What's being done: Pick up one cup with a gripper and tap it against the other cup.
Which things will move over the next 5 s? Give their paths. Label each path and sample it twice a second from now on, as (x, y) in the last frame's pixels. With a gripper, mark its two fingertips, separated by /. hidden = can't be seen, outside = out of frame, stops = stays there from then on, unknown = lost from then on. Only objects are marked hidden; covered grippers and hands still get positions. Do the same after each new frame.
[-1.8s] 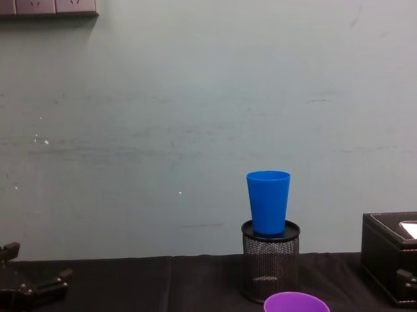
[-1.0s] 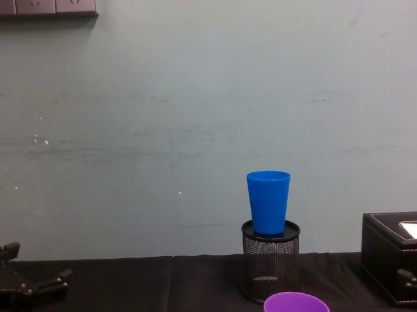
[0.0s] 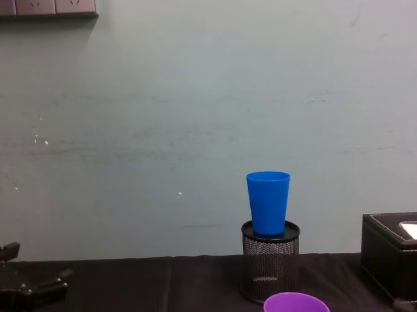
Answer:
purple plastic cup: (296, 311) (296, 311) (296, 311) (296, 311) (296, 311) (297, 311) (297, 311) (297, 301) (297, 275) (298, 248) (298, 238)
robot's right gripper: (400, 301)/outside outside outside/(337, 308) outside/(318, 300) outside/(302, 293) outside/(303, 299) outside/(298, 302) (260, 294)/(291, 272) (264, 225)/(293, 211) (264, 219)/(294, 205) (264, 219)/(294, 205)

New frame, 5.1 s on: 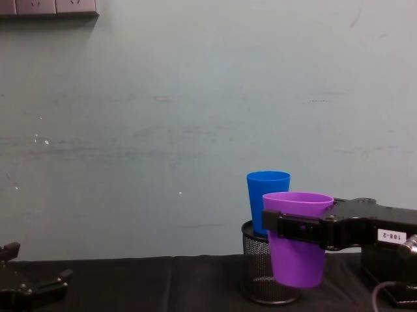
purple plastic cup: (298, 238) (298, 238) (298, 238) (298, 238) (298, 238) (296, 239) (291, 233) (285, 218) (282, 208) (281, 202) (280, 200)
robot's right gripper: (264, 219)/(294, 205) (264, 219)/(294, 205) (264, 219)/(294, 205) (264, 219)/(294, 205) (264, 219)/(294, 205) (264, 219)/(294, 205) (257, 219)/(285, 205) (258, 206)/(285, 193) (256, 194)/(281, 184) (257, 188)/(282, 179) (254, 182)/(279, 175)

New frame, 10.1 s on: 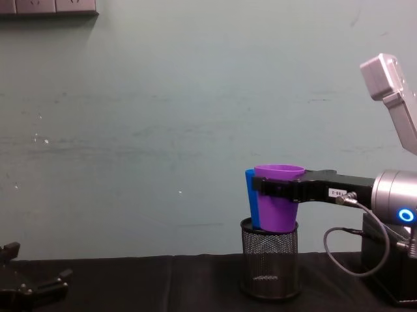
purple plastic cup: (279, 197) (277, 232) (276, 268) (282, 284) (289, 299) (295, 311) stops
robot's right gripper: (254, 183)/(279, 175) (235, 196)/(261, 184) (243, 258)/(271, 236) (259, 303)/(288, 276) outside/(288, 294) outside/(291, 301) outside/(292, 302) outside/(298, 291) (289, 242)/(334, 217) (332, 250)/(382, 234) (328, 256)/(378, 242)

